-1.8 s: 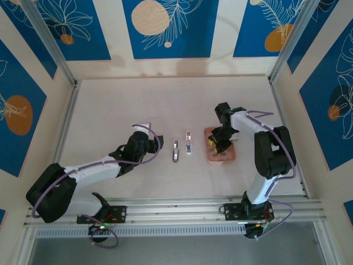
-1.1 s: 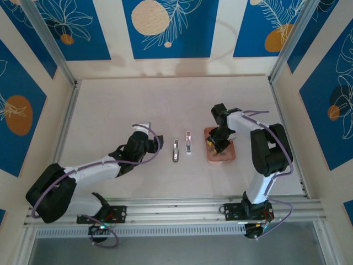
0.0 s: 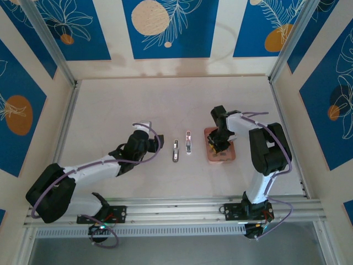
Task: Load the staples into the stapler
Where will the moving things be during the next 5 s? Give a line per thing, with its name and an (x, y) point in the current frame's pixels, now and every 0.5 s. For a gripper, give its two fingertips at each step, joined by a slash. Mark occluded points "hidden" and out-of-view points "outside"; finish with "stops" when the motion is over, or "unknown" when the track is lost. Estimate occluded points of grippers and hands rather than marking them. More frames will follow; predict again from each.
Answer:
robot's left gripper: (145, 134)/(160, 135) (145, 133)/(160, 135) (145, 133)/(159, 135) (144, 139)/(158, 140) (142, 143)/(157, 145) (142, 144)/(156, 145) (142, 144)/(156, 146) (143, 144)/(157, 146) (144, 145)/(158, 147) stops
robot's right gripper: (213, 148)/(215, 150) (215, 146)/(217, 148) (211, 145)/(213, 147) (197, 147)/(200, 147) (189, 142)/(192, 142) (187, 143)/(190, 143) (187, 142)/(190, 142) (188, 143)/(191, 143) (189, 145)/(191, 145) stops

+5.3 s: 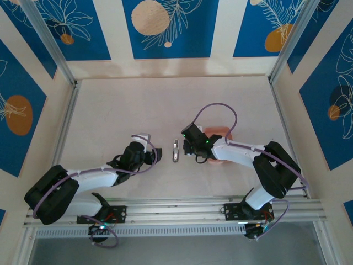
robot's right gripper: (188, 146)/(191, 146) (188, 147)/(191, 147) (188, 148)/(191, 147) (188, 147)/(191, 147) (188, 145)/(191, 145) (189, 147)/(191, 147) (190, 147)/(193, 147) (195, 167)/(197, 166) (194, 174)/(196, 174) (186, 175)/(193, 173) (189, 161)/(198, 161)

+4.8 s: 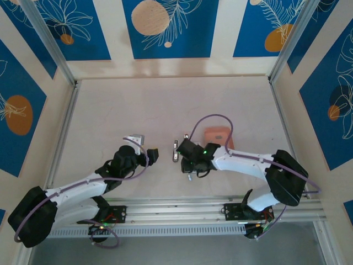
robot's left gripper: (143, 146)/(156, 148) (141, 145)/(155, 148) (140, 148)/(153, 150) (136, 157)/(149, 159) (135, 160)/(148, 162) (140, 161)/(152, 164) (140, 161)/(152, 164) (140, 161)/(152, 164) (141, 158)/(153, 161) (145, 155)/(156, 160) (146, 155)/(158, 160)
robot's right gripper: (186, 167)/(195, 166) (194, 158)/(203, 159) (194, 160)/(203, 160) (183, 172)/(190, 171) (184, 176)/(191, 174) (187, 175)/(193, 174) (187, 176)/(192, 175) (188, 176)/(191, 175) (189, 165)/(192, 165) (188, 146)/(191, 146) (188, 144)/(190, 143)

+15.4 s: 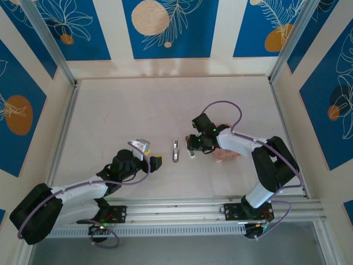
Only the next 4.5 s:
robot's left gripper: (150, 150)/(161, 155) (150, 150)/(161, 155) (149, 150)/(160, 156) (149, 151)/(160, 157) (149, 152)/(160, 157) (154, 142)/(165, 148) (171, 129)/(182, 137) (188, 129)/(196, 137) (190, 132)/(198, 139) (192, 137)/(199, 143)
robot's right gripper: (190, 146)/(195, 146) (191, 149)/(195, 149) (191, 150)/(195, 150) (190, 149)/(195, 149) (191, 151)/(195, 151) (191, 142)/(197, 143) (199, 148)/(206, 149) (205, 154)/(212, 155) stops

